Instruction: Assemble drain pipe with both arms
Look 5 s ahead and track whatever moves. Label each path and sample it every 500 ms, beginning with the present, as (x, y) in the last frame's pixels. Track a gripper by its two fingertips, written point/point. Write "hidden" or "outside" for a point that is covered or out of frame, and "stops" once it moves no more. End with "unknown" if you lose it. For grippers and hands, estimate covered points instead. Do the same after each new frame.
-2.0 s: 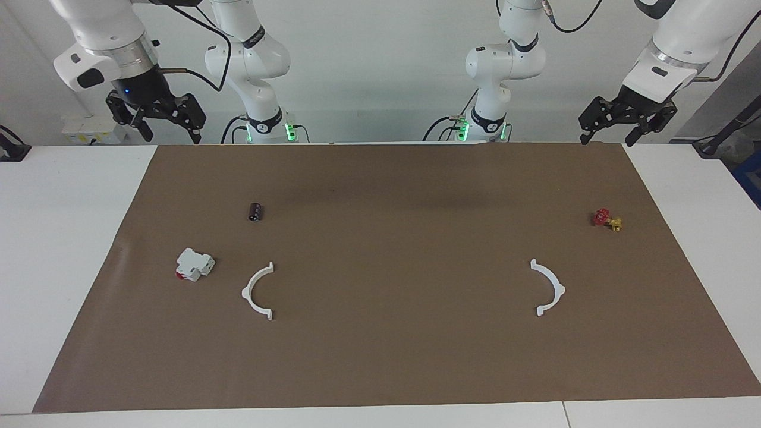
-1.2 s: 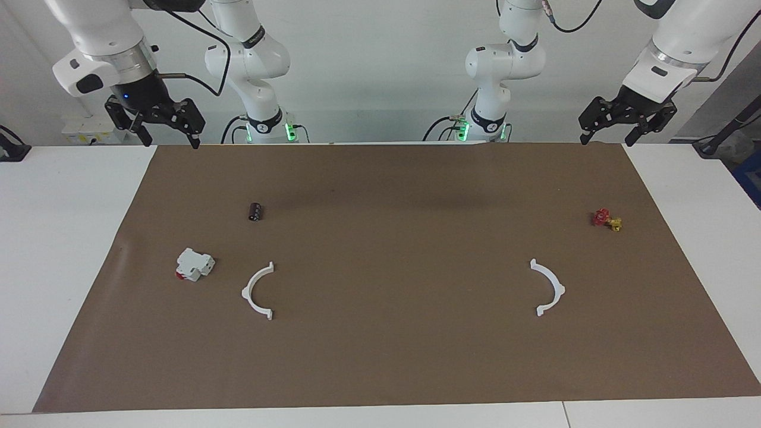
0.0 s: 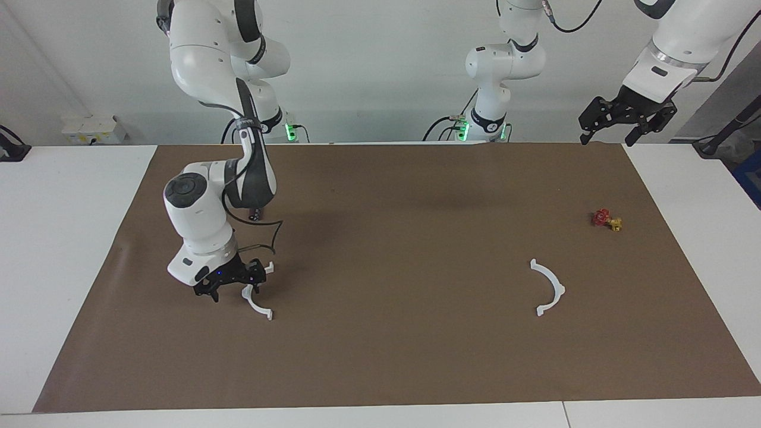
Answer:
white half-ring pipe clamp: (257, 291) (257, 291) (257, 289) (278, 273) (318, 252) (359, 239) (374, 245) stops
robot's left gripper: (587, 140)/(629, 141) (587, 140)/(629, 141) (587, 140)/(629, 141) (587, 140)/(629, 141) (587, 140)/(629, 141) (586, 140)/(628, 142) (585, 141)/(627, 142) (584, 151)/(625, 152) (585, 192)/(624, 191) (578, 254)/(614, 253) (561, 293)/(594, 292)
robot's right gripper: (217, 298)/(254, 290) (229, 300)/(258, 293) (240, 298)/(248, 296) (260, 284)/(268, 281) (307, 256)/(315, 255) (343, 242)/(350, 241) (360, 251)/(367, 250) (359, 250)/(366, 250) (352, 249)/(374, 247) (309, 233)/(346, 233) (221, 208)/(261, 212)

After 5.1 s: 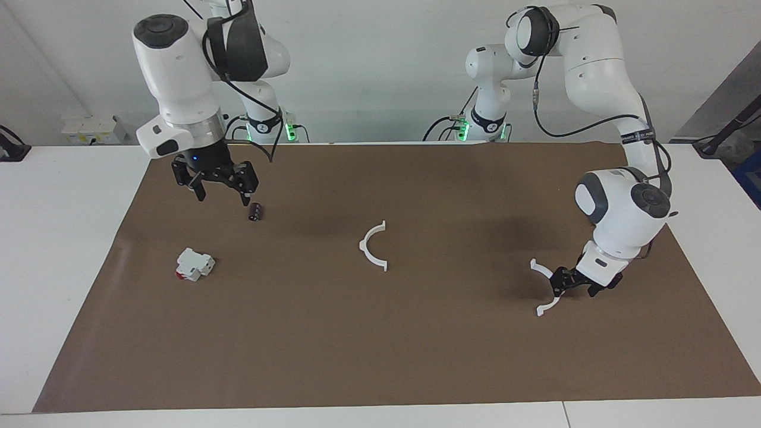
white half-ring pipe clamp: (548, 288) (548, 288) (546, 289) (530, 287) (490, 278) (436, 262) (418, 253) (404, 247) stops
robot's left gripper: (559, 294)/(591, 293) (548, 295)/(577, 295) (557, 293)/(564, 293) (548, 290)/(556, 291) (484, 283)/(491, 284) (442, 265)/(449, 265) (419, 255)/(426, 256) (411, 252)/(417, 252) stops
robot's right gripper: (204, 198)/(245, 203) (157, 148)/(200, 156) (144, 138)/(187, 144) (154, 141)/(198, 145) stops

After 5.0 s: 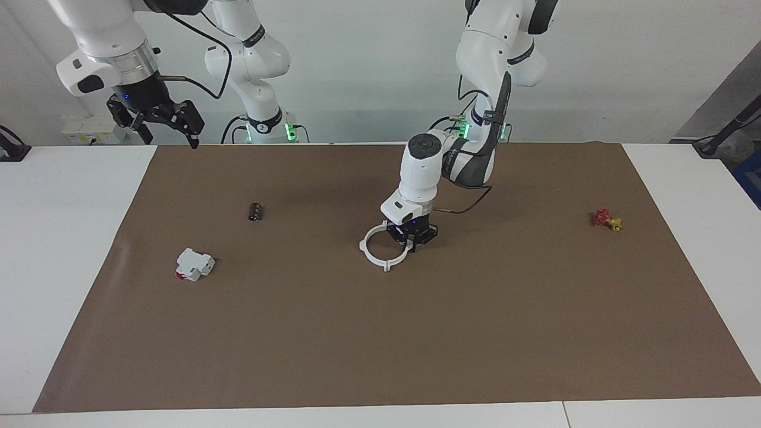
robot's left gripper: (405, 250)/(412, 250) (404, 251)/(411, 251) (404, 250)/(411, 251) (404, 250)/(411, 251) (404, 250)/(411, 251) (395, 248)/(420, 250) (408, 242)/(440, 243) (485, 228)/(522, 226) (549, 213)/(586, 213) (589, 179)/(631, 180) (601, 153)/(644, 153)

